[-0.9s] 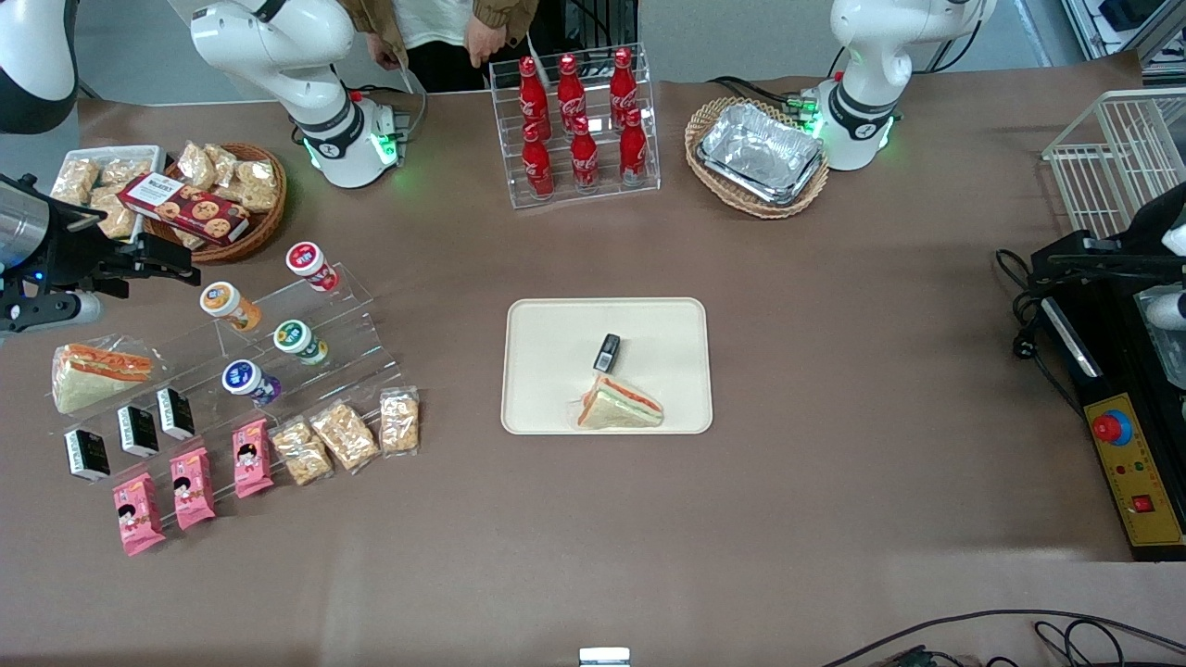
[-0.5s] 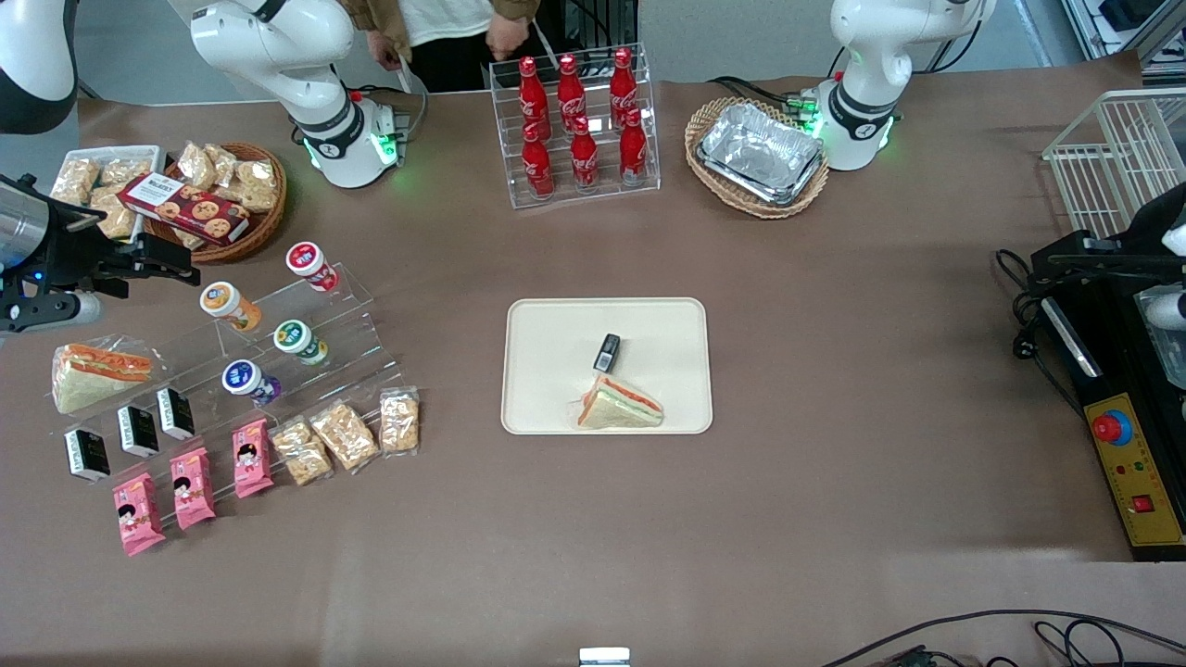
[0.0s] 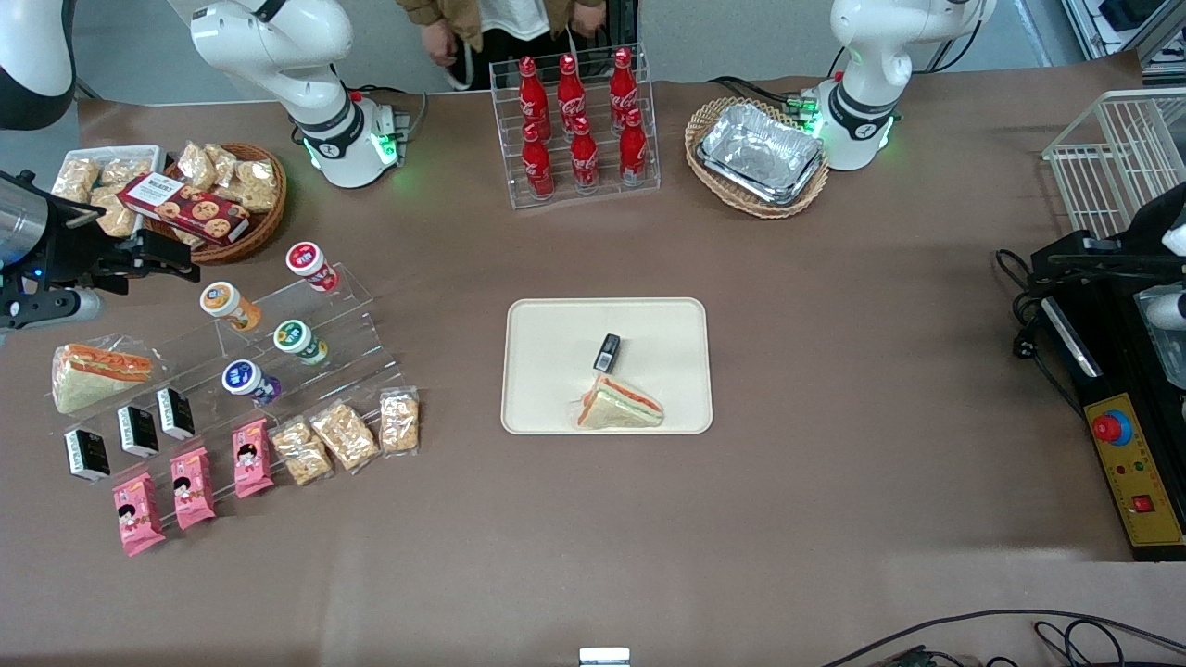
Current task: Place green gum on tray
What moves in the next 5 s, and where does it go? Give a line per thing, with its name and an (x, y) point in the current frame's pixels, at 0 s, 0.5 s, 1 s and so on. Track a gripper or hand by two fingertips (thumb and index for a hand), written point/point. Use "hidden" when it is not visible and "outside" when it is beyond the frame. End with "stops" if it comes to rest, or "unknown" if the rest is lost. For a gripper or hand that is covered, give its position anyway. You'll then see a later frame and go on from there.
green-lidded gum bottle: (300, 341) (300, 341) (300, 341) (300, 341) (300, 341) (300, 341) (300, 341) (293, 336) (268, 312) (243, 287) (359, 246)
human hand on the left: (452, 50)/(448, 63) (446, 41)/(441, 52) (439, 48)/(435, 59) (429, 39)/(426, 49) (423, 27)/(418, 36) (419, 30)/(416, 41) (416, 31)/(414, 42) (421, 34)/(418, 45) stops
human hand on the right: (576, 26)/(586, 37) (594, 27)/(600, 37) (620, 15)/(627, 23) (619, 14)/(627, 22) (588, 23)/(597, 34) (574, 31)/(583, 42) (568, 28)/(575, 38) (571, 23)/(578, 32) (591, 17)/(600, 26) (612, 12)/(621, 21) (586, 15)/(595, 24)
gripper: (132, 287)/(197, 275) (161, 280)/(222, 267) (231, 302)/(287, 289) (264, 321)/(316, 309) (270, 337)/(321, 325) (276, 342)/(326, 330) (279, 346)/(315, 336) (280, 347)/(310, 338) (243, 331)/(276, 321) (209, 286)/(246, 273) (349, 231)/(389, 226)

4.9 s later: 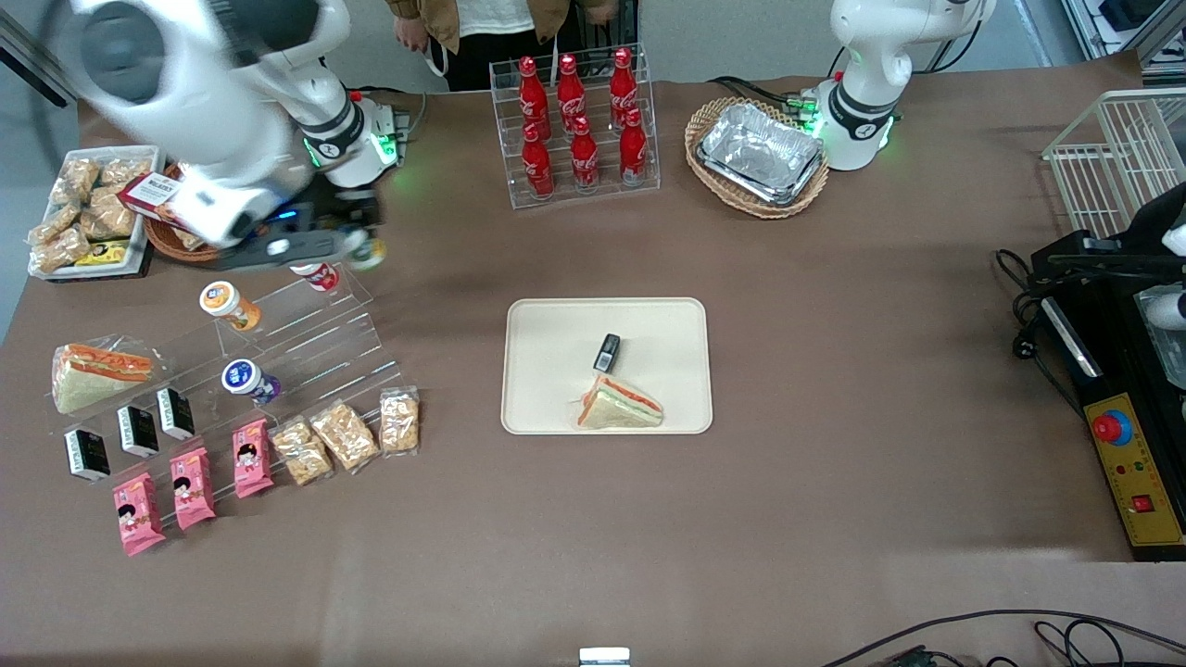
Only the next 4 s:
green-lidded gum bottle: (359, 246) hidden hidden hidden hidden hidden (539, 328) stops
human hand on the left: (423, 41)/(417, 52) outside outside outside outside outside (452, 28)/(446, 41) stops
human hand on the right: (587, 15)/(597, 24) (576, 15)/(583, 24) (570, 19)/(578, 28) (625, 20)/(636, 30) (612, 20)/(621, 31) (580, 18)/(589, 29) (578, 31)/(585, 43) (571, 30)/(579, 42) (565, 30)/(573, 41)
gripper: (331, 236)/(371, 231) (472, 264)/(508, 265) (517, 311)/(548, 311) (529, 320)/(557, 319) (525, 324)/(562, 324) (505, 318)/(555, 319) (393, 298)/(451, 295) (271, 282)/(331, 270) (173, 282)/(238, 268)

